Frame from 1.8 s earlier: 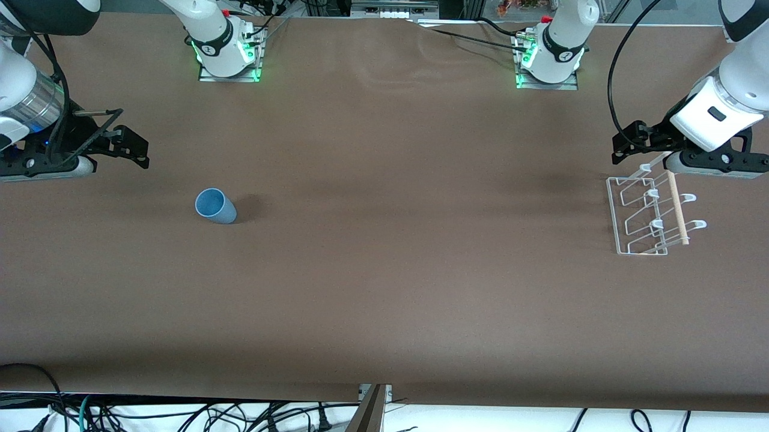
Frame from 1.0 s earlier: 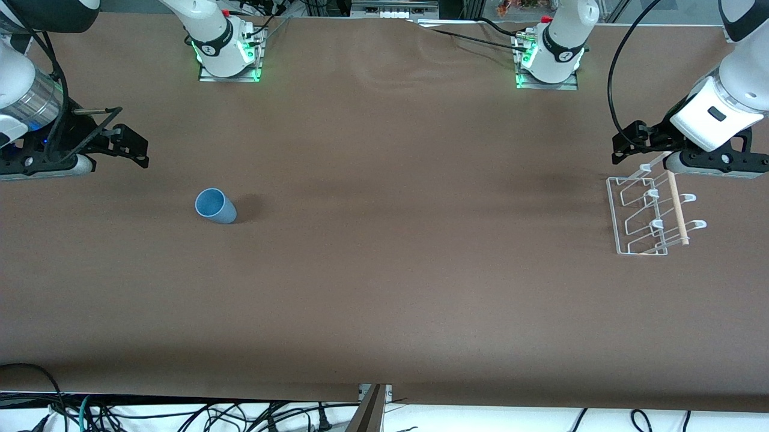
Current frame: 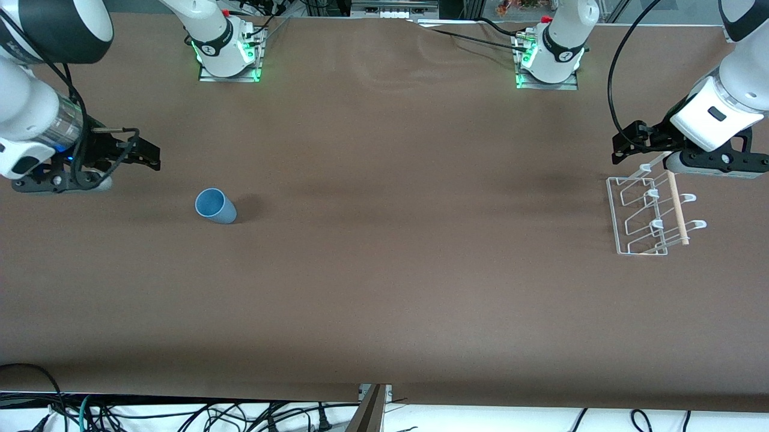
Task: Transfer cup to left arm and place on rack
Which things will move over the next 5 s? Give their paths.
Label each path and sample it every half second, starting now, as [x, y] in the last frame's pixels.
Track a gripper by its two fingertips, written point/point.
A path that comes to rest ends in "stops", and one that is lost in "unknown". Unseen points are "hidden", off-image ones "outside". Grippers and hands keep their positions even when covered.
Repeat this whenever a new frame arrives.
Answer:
blue cup: [215, 206] [215, 206] [215, 206] [218, 210] [221, 213] [238, 216] [338, 218] [424, 206] [433, 200] stops
robot's left gripper: [615, 160]/[661, 164] [615, 160]/[661, 164] [615, 160]/[661, 164] [615, 160]/[661, 164] [615, 160]/[661, 164] [614, 160]/[661, 164] [588, 166]/[629, 172] [538, 180]/[565, 198] [507, 178]/[522, 213] [456, 182]/[468, 220] [431, 186]/[441, 218]
robot's right gripper: [112, 169]/[157, 167] [141, 191]/[181, 187] [159, 208]/[193, 202] [179, 212]/[210, 207] [197, 218]/[211, 216] [225, 215]/[227, 215] [319, 214]/[320, 215] [412, 197]/[413, 198] [417, 192]/[419, 193] stops

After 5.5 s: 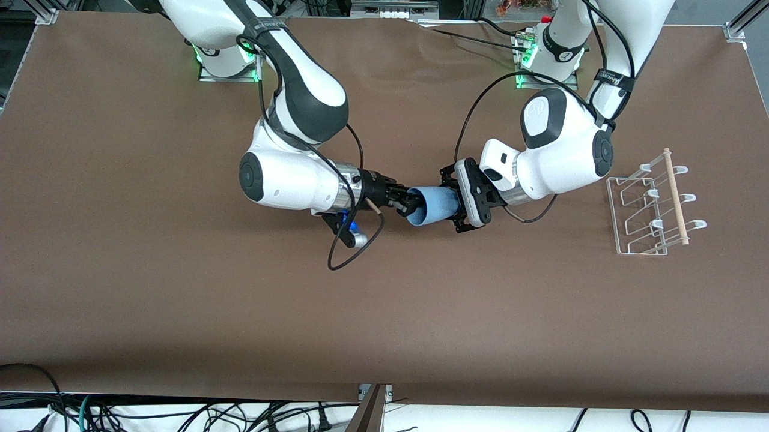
blue cup: [433, 205] [467, 208] [501, 211] [557, 204] hidden hidden [664, 184] [671, 184] [672, 185] [668, 186] hidden
robot's left gripper: [434, 193]/[440, 217] [444, 196]/[450, 218] [494, 202]/[500, 225] [578, 192]/[584, 215] [645, 166]/[652, 190] [664, 167]/[673, 189] [674, 162]/[684, 183] [688, 164]/[699, 185] [684, 169]/[695, 189] [683, 169]/[694, 189] [676, 164]/[695, 197]
robot's right gripper: [415, 194]/[423, 200] [360, 201]/[385, 222] [245, 189]/[279, 204] [167, 192]/[205, 201] [145, 190]/[185, 196] [107, 175]/[149, 174] [105, 170]/[150, 167] [112, 167]/[158, 162] [111, 168]/[157, 163] [127, 172]/[170, 166] [132, 187]/[175, 180]

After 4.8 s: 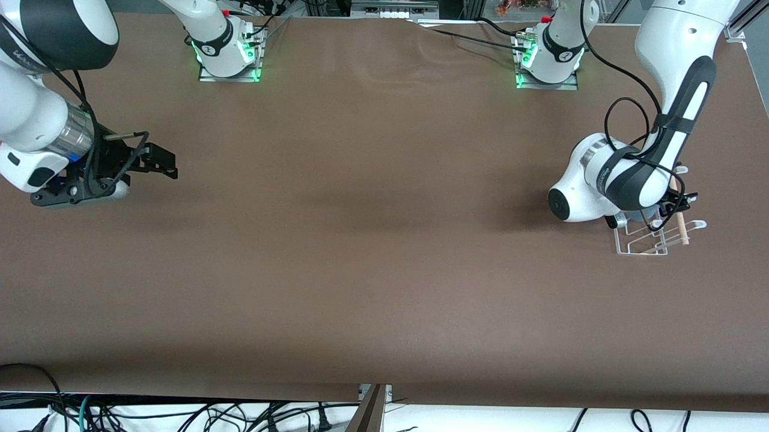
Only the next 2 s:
robot's left gripper: [679, 167]/[694, 193] [675, 164]/[695, 196] [659, 159]/[689, 187] [639, 163]/[683, 180] [644, 167]/[692, 177]

